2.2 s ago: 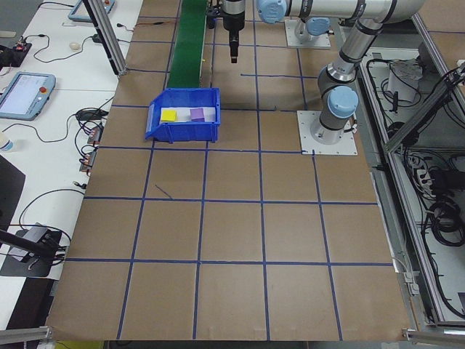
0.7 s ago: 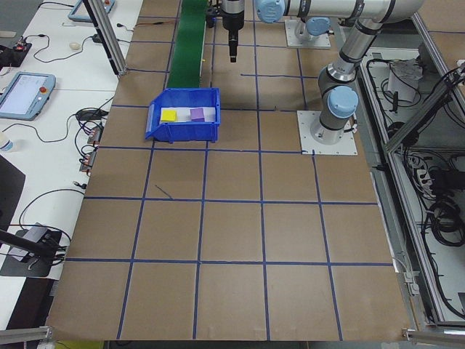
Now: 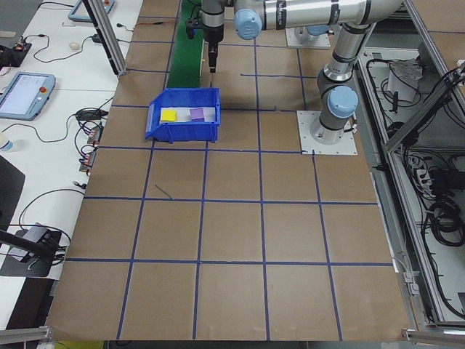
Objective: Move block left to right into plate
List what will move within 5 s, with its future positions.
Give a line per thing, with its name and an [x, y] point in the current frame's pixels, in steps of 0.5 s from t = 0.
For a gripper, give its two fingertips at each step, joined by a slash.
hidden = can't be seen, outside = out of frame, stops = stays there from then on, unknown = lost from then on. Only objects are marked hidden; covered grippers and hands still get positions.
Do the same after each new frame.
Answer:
purple block: [197, 116] [197, 116] [197, 116] [197, 116] [196, 113] [193, 98] [189, 82] [186, 73] [186, 75] [185, 77] [185, 73]
robot's left gripper: [212, 72]/[213, 58] [201, 94]/[202, 80] [195, 108]/[196, 94] [195, 116]/[195, 102] [197, 118]/[197, 115] [192, 111]/[192, 109] [186, 86]/[186, 83] [187, 68]/[188, 65] [185, 76]/[187, 67] [183, 78]/[187, 67] [178, 70]/[182, 57]

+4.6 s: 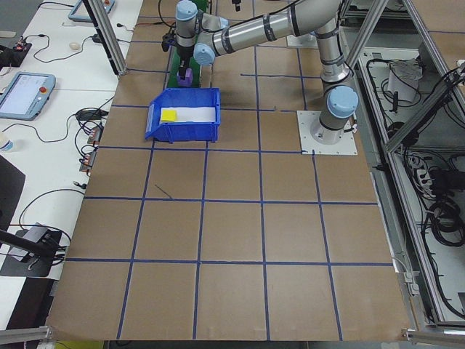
purple block: [185, 77] [185, 73] [186, 68] hidden hidden hidden [189, 48] [189, 47] hidden hidden hidden
yellow block: [169, 117] [169, 117] [169, 117] [169, 117] [169, 117] [169, 116] [169, 113] [176, 95] [181, 82] [181, 79] [181, 76]
robot's left gripper: [183, 78]/[187, 66] [177, 70]/[181, 57] [170, 87]/[172, 74] [168, 105]/[171, 91] [167, 117]/[171, 103] [166, 119]/[169, 111] [165, 118]/[166, 115] [172, 98]/[172, 95] [181, 71]/[182, 68] [179, 72]/[180, 69] [177, 79]/[180, 68]
robot's right gripper: [238, 11]/[234, 4] [238, 11]/[234, 4] [238, 11]/[234, 4] [238, 11]/[234, 4] [236, 12]/[232, 5] [211, 22]/[211, 16] [191, 25]/[194, 20] [188, 28]/[193, 24] [188, 29]/[194, 25] [187, 31]/[193, 27] [188, 34]/[193, 30]

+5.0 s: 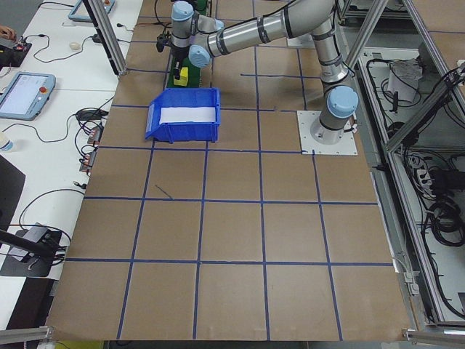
yellow block: [181, 76] [180, 75] [181, 72] [181, 67] [182, 63] [183, 59] [184, 54] [184, 50] [185, 46] [186, 42] [186, 38]
robot's left gripper: [177, 79]/[180, 68] [176, 75]/[180, 62] [193, 57]/[197, 44] [215, 54]/[217, 40] [221, 55]/[223, 40] stops
robot's right gripper: [187, 33]/[193, 29] [191, 35]/[193, 33] [195, 11]/[195, 8] outside outside outside outside outside outside [190, 9]/[190, 3] [186, 15]/[188, 10]

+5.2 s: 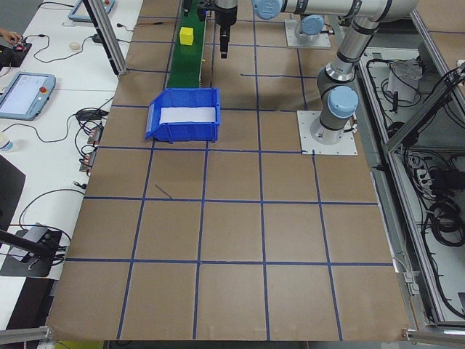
robot's right gripper: [186, 16]/[188, 12] [188, 21]/[191, 17] [188, 23]/[191, 18] [189, 26]/[191, 24] [190, 21]/[190, 17] outside outside outside outside outside outside

